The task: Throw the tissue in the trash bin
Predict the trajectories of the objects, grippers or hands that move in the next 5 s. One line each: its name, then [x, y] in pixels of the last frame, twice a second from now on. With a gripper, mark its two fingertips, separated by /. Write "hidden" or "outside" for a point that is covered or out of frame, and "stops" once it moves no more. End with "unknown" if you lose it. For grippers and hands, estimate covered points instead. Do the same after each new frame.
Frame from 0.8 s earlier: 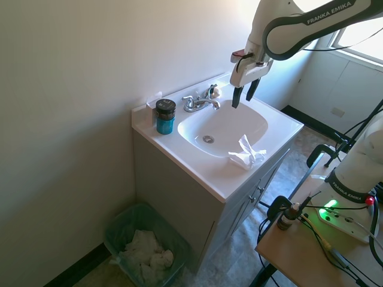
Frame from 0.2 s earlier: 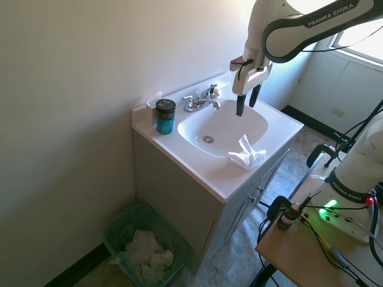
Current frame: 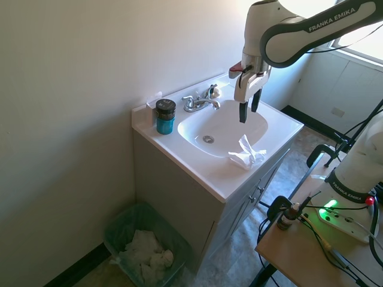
crumpled white tissue: [247, 155] [247, 155] [247, 155] [247, 156] [247, 154] [244, 148] [237, 143] [209, 150] [180, 158] [158, 172] [163, 214]
gripper: [253, 110]/[243, 120] [258, 129]/[250, 142] [257, 145]/[250, 159] [255, 151]/[248, 165] [252, 153]/[247, 163] [250, 154]/[248, 158] [242, 143]/[242, 143] [210, 138]/[210, 138] [169, 161]/[169, 161] [161, 166]/[161, 166] [166, 165]/[162, 172]

